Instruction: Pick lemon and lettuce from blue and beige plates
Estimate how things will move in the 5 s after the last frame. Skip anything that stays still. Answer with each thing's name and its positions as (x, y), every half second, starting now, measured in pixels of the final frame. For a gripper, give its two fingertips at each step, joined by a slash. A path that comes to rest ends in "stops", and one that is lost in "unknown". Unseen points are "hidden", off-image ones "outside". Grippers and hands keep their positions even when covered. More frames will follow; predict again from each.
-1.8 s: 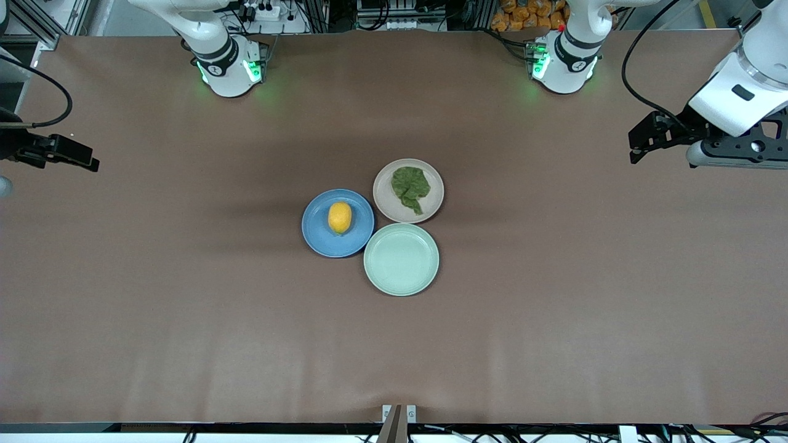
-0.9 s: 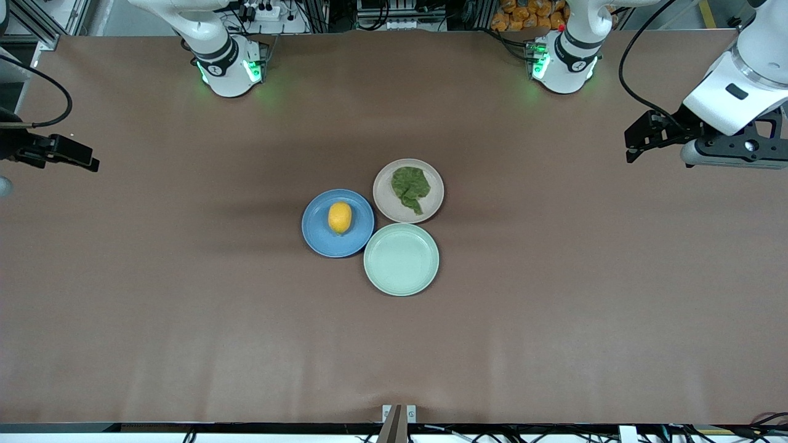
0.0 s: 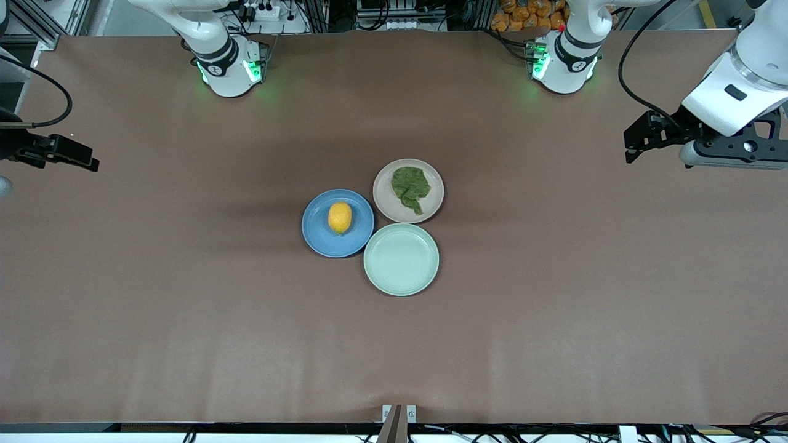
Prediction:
robot's left gripper: (629, 160)/(683, 164) (627, 160)/(680, 164) (626, 160)/(679, 164) (624, 160)/(677, 164) (620, 161)/(673, 166) (621, 162)/(674, 166) (606, 169)/(656, 174) (536, 180)/(580, 187) (461, 185)/(502, 188) (411, 194)/(448, 193) (398, 193)/(431, 194)
robot's right gripper: (48, 164)/(97, 167) (47, 164)/(96, 167) (47, 164)/(96, 167) (47, 164)/(96, 167) (47, 164)/(96, 167) (47, 164)/(96, 167) (47, 164)/(96, 167) (48, 163)/(97, 166) (81, 169)/(127, 169) (132, 193)/(175, 190) (133, 194)/(176, 190)

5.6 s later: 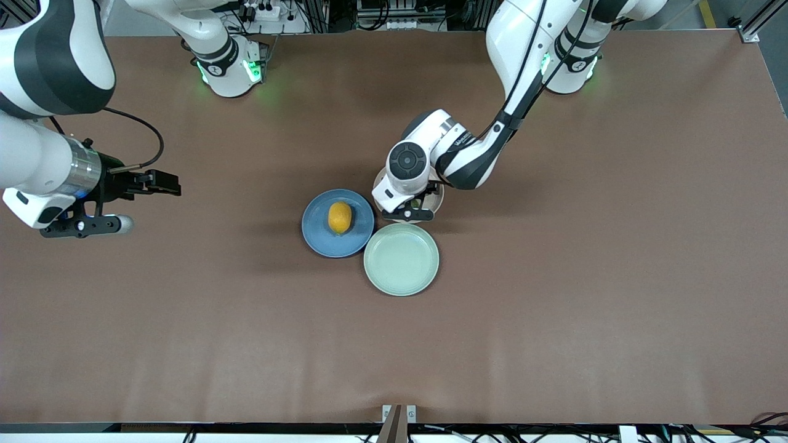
green lettuce leaf: (410, 188) (410, 188) (410, 188) hidden hidden hidden hidden hidden hidden hidden (539, 264)
robot's left gripper: (394, 190)/(425, 191) (393, 186)/(424, 188) (395, 186)/(424, 188) (395, 186)/(424, 187) (401, 187)/(413, 188) (406, 189)/(407, 189) (411, 194)/(413, 194) (437, 215)/(438, 215) (471, 238)/(473, 238) (503, 253)/(505, 253) (538, 268)/(539, 268)
robot's right gripper: (133, 194)/(176, 190) (135, 195)/(178, 191) (195, 209)/(235, 205) (188, 210)/(229, 206) (194, 209)/(235, 205) (215, 208)/(255, 205) (234, 211)/(274, 210) (262, 216)/(300, 217) (281, 219)/(317, 221) (297, 217)/(332, 220) (310, 219)/(342, 223)

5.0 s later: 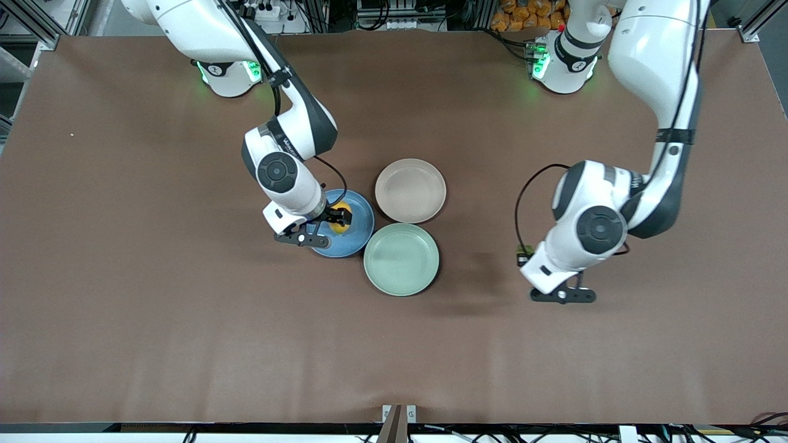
yellow lemon: (340, 218) (340, 218) (340, 218) (335, 219) (329, 219) (322, 220) (279, 217) (226, 214) (193, 214) (169, 219) (170, 223)
green lettuce leaf: (538, 263) (566, 270) (573, 274) (570, 279) (565, 285) (560, 290) stops
robot's left gripper: (537, 267)/(538, 267) (568, 275)/(570, 275) (574, 278)/(576, 278) (579, 283)/(580, 283) (570, 289)/(571, 290) (552, 290)/(577, 293) (534, 285)/(570, 286) (556, 270)/(592, 270) (560, 247)/(596, 246) (566, 218)/(602, 217) (573, 204)/(610, 203)
robot's right gripper: (309, 219)/(342, 223) (317, 219)/(348, 223) (322, 217)/(353, 222) (328, 217)/(357, 222) (329, 217)/(349, 221) (311, 221)/(333, 224) (268, 219)/(291, 220) (217, 216)/(242, 217) (182, 215)/(208, 215) (160, 221)/(186, 220) (164, 229)/(190, 228)

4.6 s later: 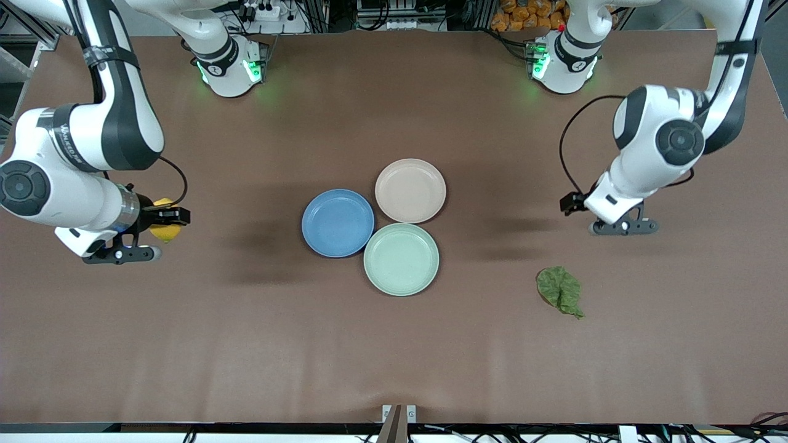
yellow lemon: (164, 220) (171, 224) (179, 228) (187, 229) (195, 232) (201, 234) stops
robot's left gripper: (568, 212)/(604, 211) (575, 207)/(613, 206) (590, 216)/(632, 215) (602, 203)/(649, 202) (610, 179)/(659, 179) (620, 169)/(672, 169) (622, 166)/(674, 166) (619, 160)/(670, 161) (619, 151)/(671, 152) stops
robot's right gripper: (157, 223)/(183, 222) (168, 230)/(193, 228) (172, 232)/(196, 231) (180, 232)/(201, 231) (189, 234)/(210, 234) (197, 238)/(217, 238) (191, 237)/(218, 237) (180, 237)/(212, 236) (157, 235)/(191, 236) (131, 234)/(168, 236) (105, 223)/(146, 225)

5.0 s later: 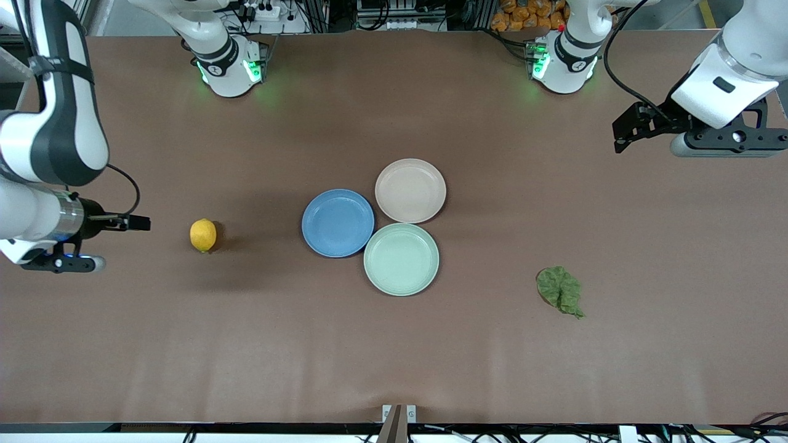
robot's right gripper: (105, 223)/(146, 225) (82, 207)/(127, 209) (63, 199)/(111, 201) (46, 176)/(96, 179) (42, 169)/(93, 172) (49, 164)/(98, 167) (55, 158)/(104, 161) (58, 151)/(106, 153) (51, 131)/(101, 133) (46, 148)/(96, 150) (35, 160)/(87, 163)

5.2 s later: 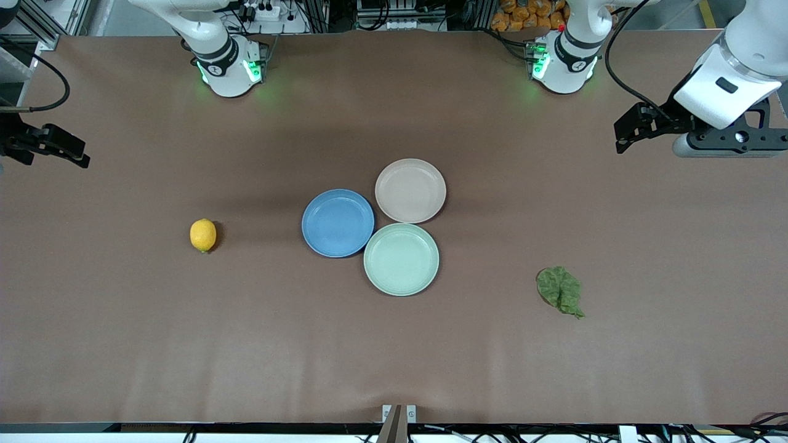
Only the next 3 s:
robot's right gripper: (35, 161)/(87, 164) (34, 163)/(86, 166) (44, 165)/(93, 167) (44, 165)/(93, 167) (49, 161)/(98, 162) stops

